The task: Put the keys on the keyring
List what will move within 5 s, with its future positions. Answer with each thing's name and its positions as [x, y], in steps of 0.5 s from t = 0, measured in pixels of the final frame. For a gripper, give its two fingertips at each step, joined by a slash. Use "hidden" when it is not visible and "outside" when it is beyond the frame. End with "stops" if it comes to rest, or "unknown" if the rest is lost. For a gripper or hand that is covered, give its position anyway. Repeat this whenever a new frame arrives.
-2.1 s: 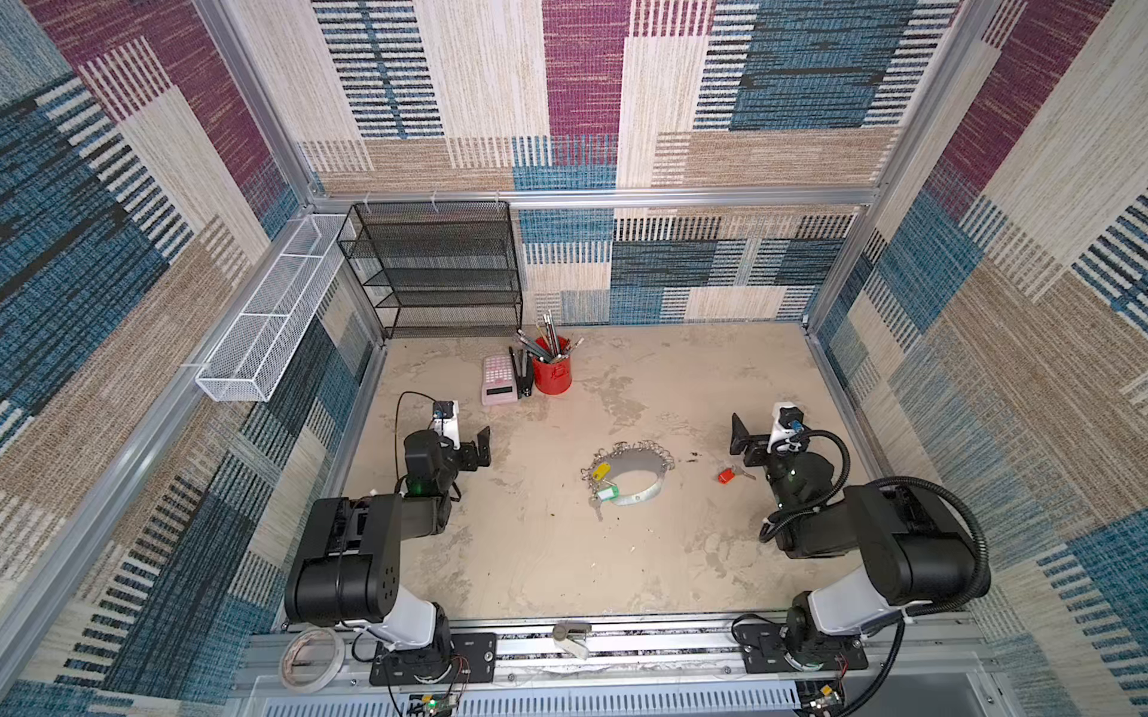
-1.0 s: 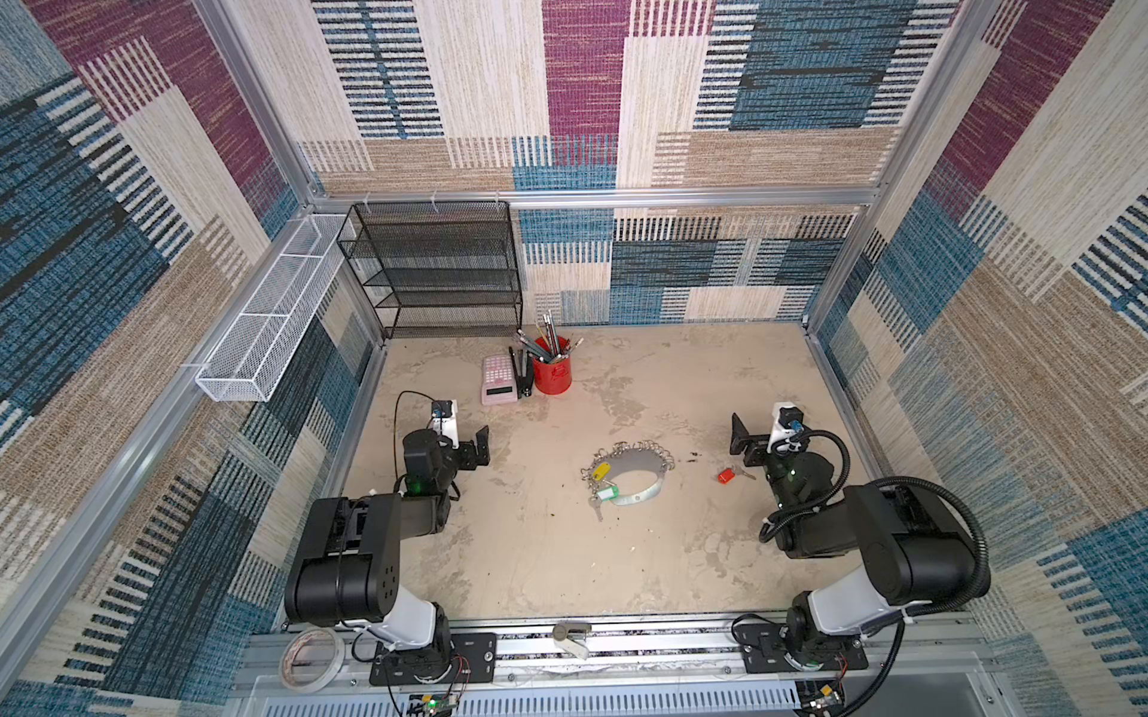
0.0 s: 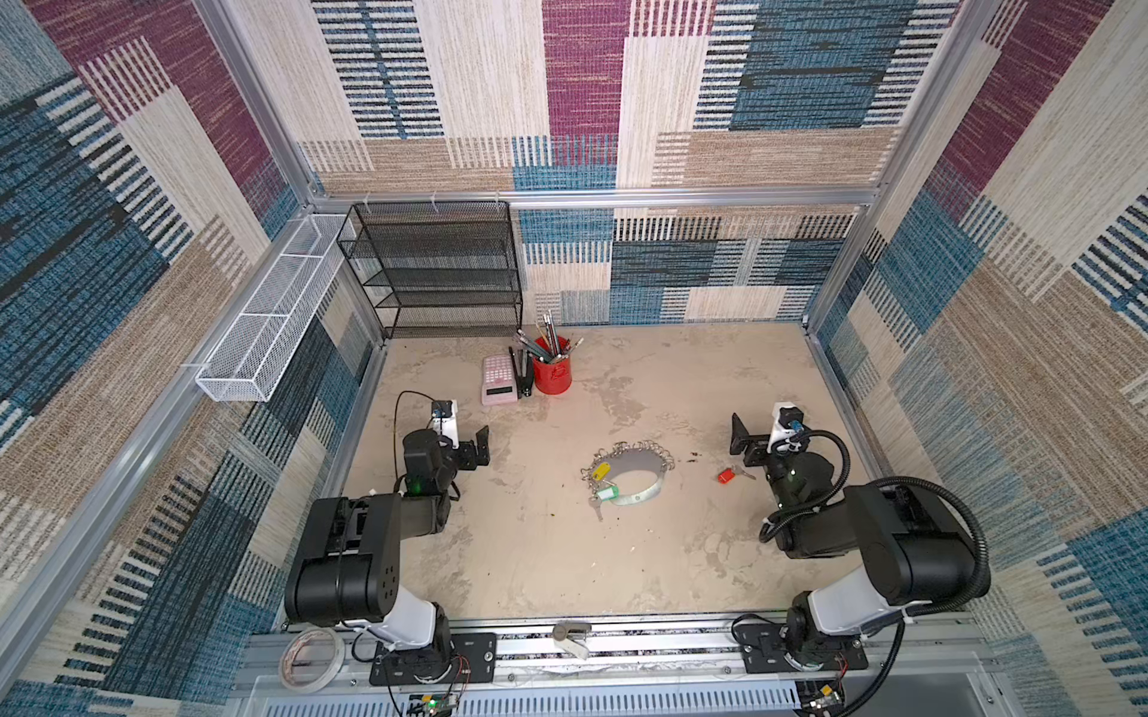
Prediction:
large metal keyring with yellow and green keys: [630, 475] [630, 475] [630, 475] [630, 475] [630, 475] [625, 483] [617, 497] [619, 511] stops
left gripper: [488, 425]/[484, 430] [481, 422]/[478, 427] [465, 418]/[458, 423] [491, 432]/[485, 437] [558, 462]/[558, 468] [563, 471]/[563, 476] [563, 470]/[563, 475] [606, 482]/[603, 491] [624, 479]/[617, 486] [622, 478]/[611, 484] [615, 475]/[600, 481]
right gripper: [734, 412]/[735, 419] [736, 407]/[737, 415] [757, 392]/[755, 398] [732, 399]/[729, 404] [653, 430]/[653, 436] [646, 445]/[646, 451] [648, 473]/[648, 479] [644, 450]/[644, 454] [644, 466]/[644, 470] stops

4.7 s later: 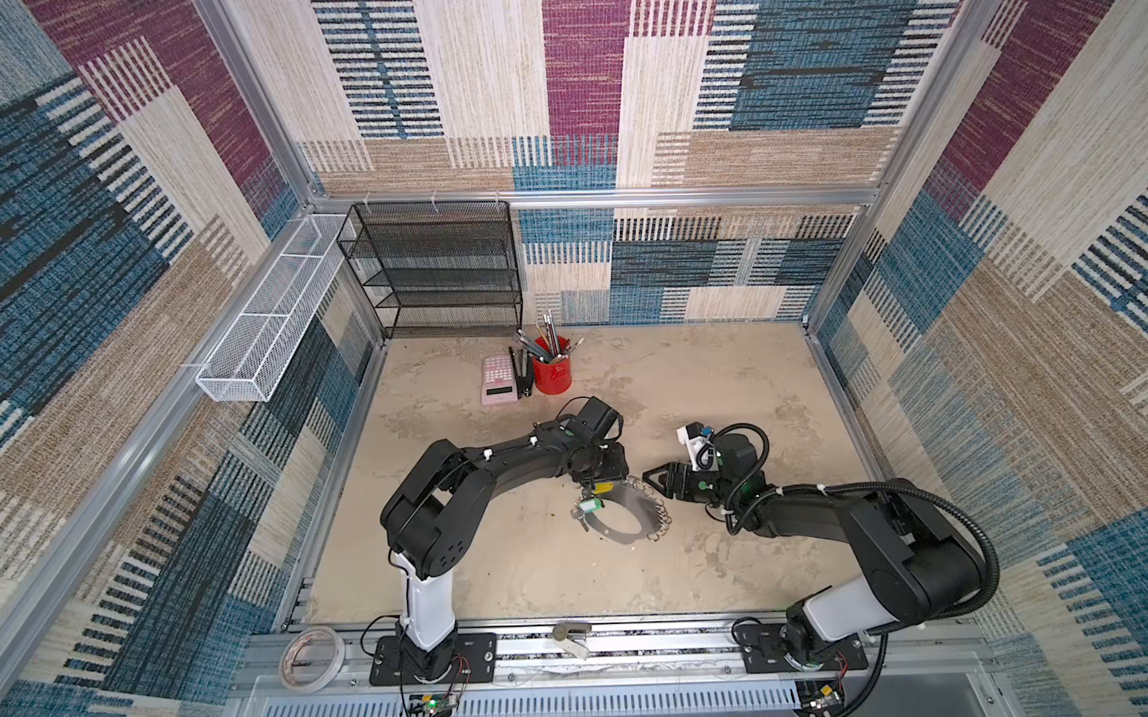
left gripper: [621, 477]/[606, 482] [612, 473]/[596, 480] [607, 472]/[589, 478] [604, 472]/[587, 478] [603, 473]/[587, 479] [594, 488]/[577, 494] [580, 515]/[563, 522] [585, 534]/[570, 539] [585, 502]/[575, 509] [571, 467]/[561, 476] [612, 471]/[597, 474]

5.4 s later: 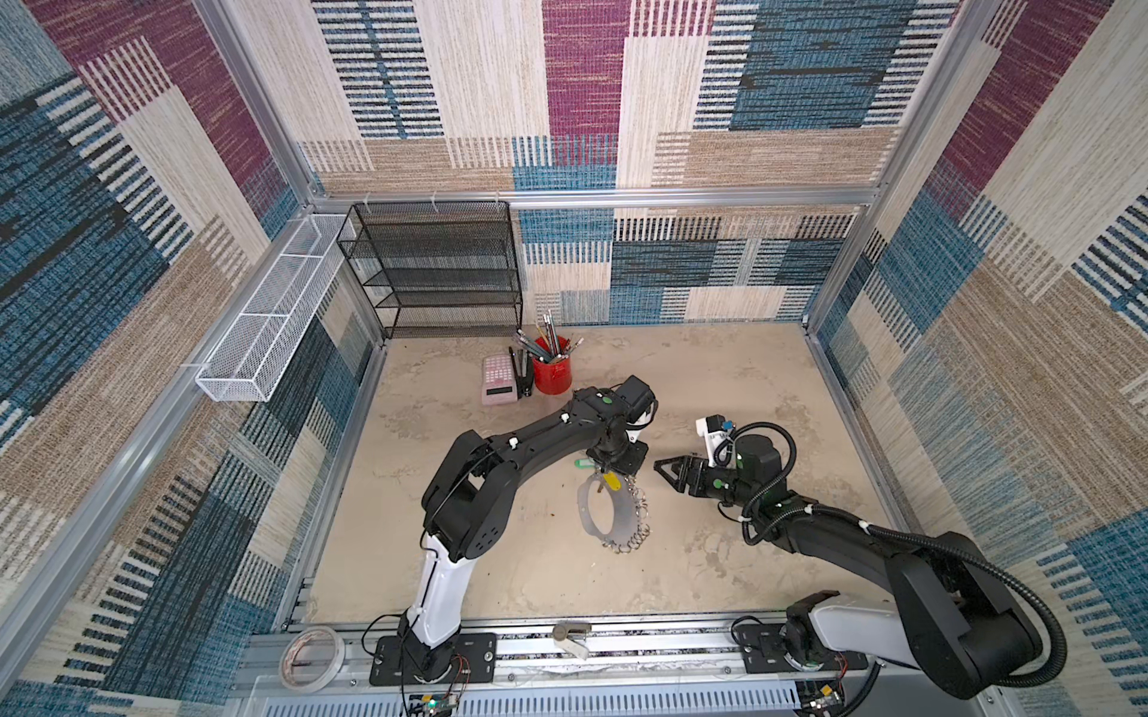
large metal keyring with yellow and green keys: [613, 505] [613, 505] [613, 505] [611, 505] [610, 505] [610, 505] [608, 503] [608, 479] [615, 448] [625, 456] [628, 452]
left gripper: [619, 475]/[601, 471] [618, 475]/[600, 470] [616, 475]/[599, 470] [612, 473]/[599, 469] [608, 471]/[600, 468] [606, 470]/[601, 468] [602, 467]/[599, 466] [600, 457]/[598, 456] [606, 438]/[604, 441] [616, 424]/[616, 428] [628, 422]/[626, 426]
right gripper: [653, 462]/[653, 468] [655, 465]/[655, 470] [657, 466]/[657, 471] [655, 467]/[655, 473] [656, 469]/[656, 474] [657, 470]/[657, 475] [657, 465]/[656, 470] [657, 444]/[655, 450] [656, 422]/[654, 430] [655, 418]/[651, 427] [649, 413]/[642, 425]

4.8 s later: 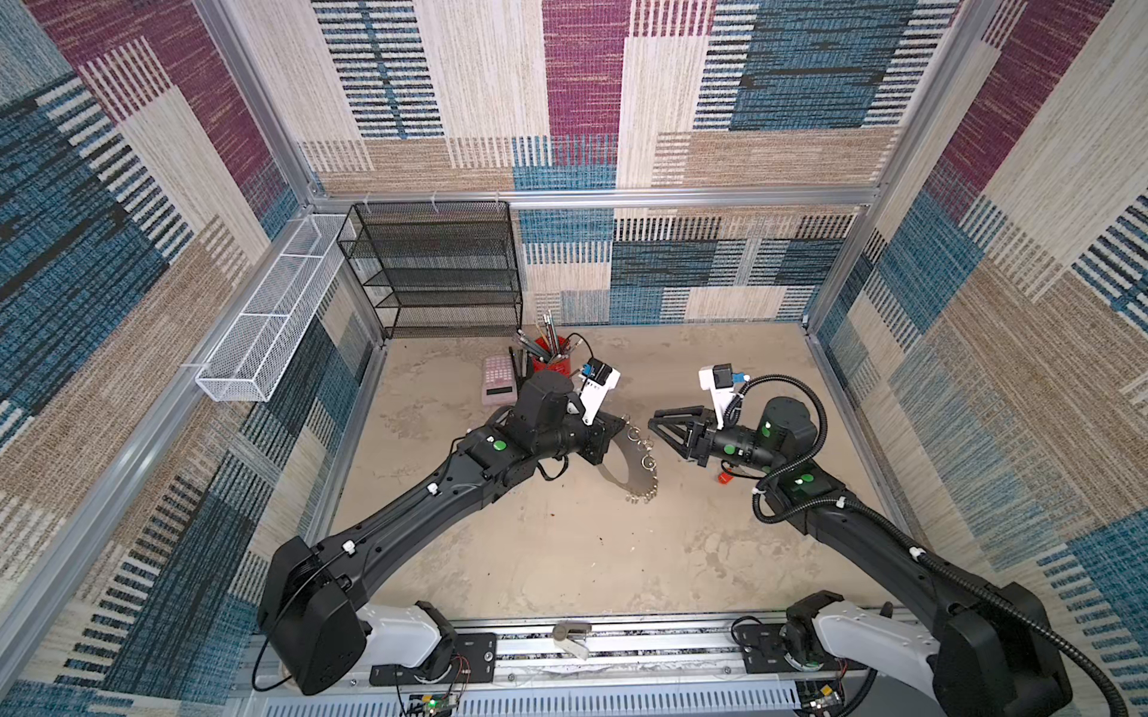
left gripper: [626, 421]/[624, 425] [629, 424]/[627, 428] [626, 428]/[625, 431] [623, 431]/[623, 435] [617, 432]/[617, 436] [614, 431]/[615, 436] [608, 425]/[611, 438] [602, 427]/[610, 449] [606, 428]/[612, 449] [611, 432]/[614, 444] [617, 433]/[617, 438]
right gripper: [655, 412]/[648, 423] [640, 415]/[634, 429] [632, 420]/[628, 432] [624, 424]/[623, 435] [616, 427]/[616, 434] stops

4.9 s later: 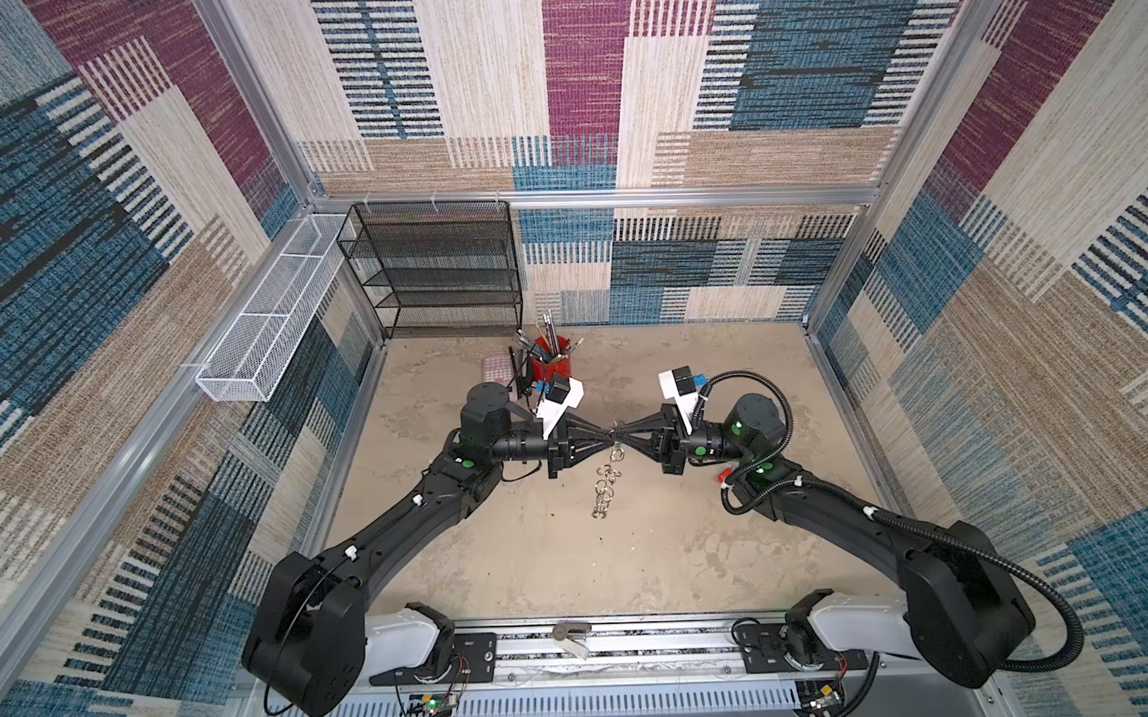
large metal keyring with yellow and green keys: [608, 470] [622, 461] [622, 447] [621, 455] [621, 468] stops
left gripper: [615, 436]/[615, 441] [621, 425]/[621, 428] [625, 416]/[625, 420] [623, 419]/[622, 423] [621, 430]/[619, 434] [621, 435]/[619, 439] [621, 437]/[619, 440] [621, 438]/[619, 442] [621, 440]/[619, 444] [613, 441]/[617, 452] [563, 427]/[587, 457]
right gripper: [613, 428]/[613, 434] [617, 419]/[619, 425] [641, 411]/[640, 426] [648, 411]/[646, 429] [634, 419]/[634, 441] [627, 427]/[627, 445] [624, 436]/[624, 445] stops

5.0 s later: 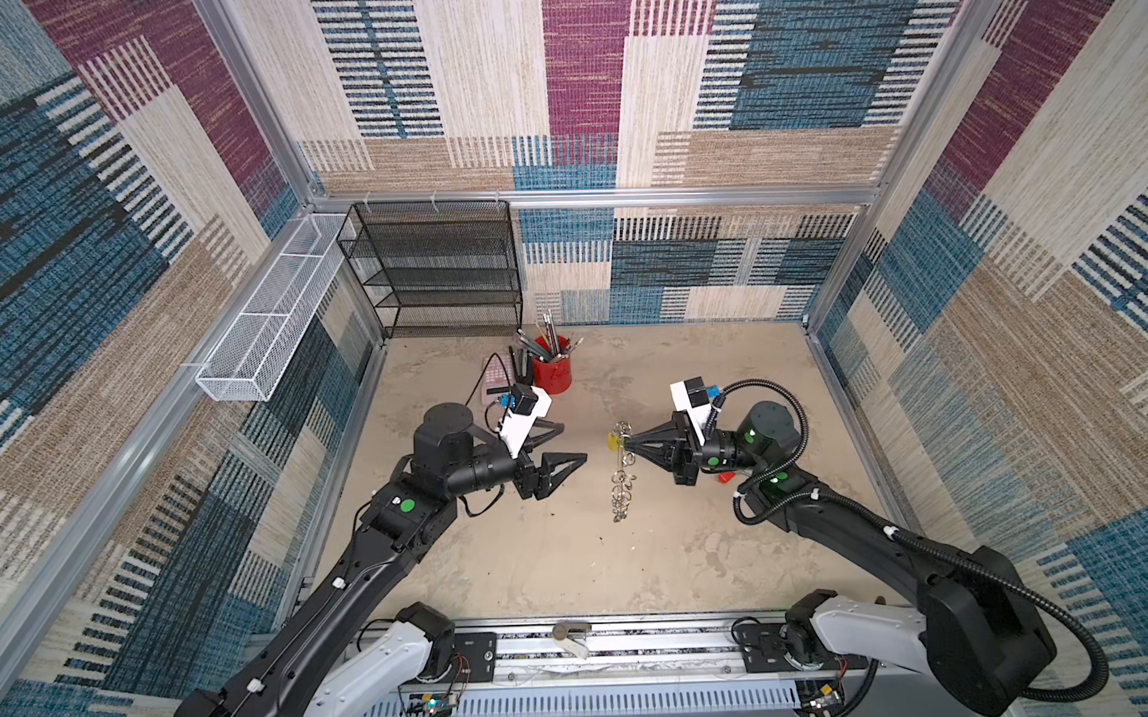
left gripper: [563, 427]/[587, 457] [605, 427]/[612, 445] [618, 437]/[619, 448] [620, 440]/[620, 447] [618, 440]/[618, 446] [617, 442]/[617, 445] [616, 445]/[616, 448] stops

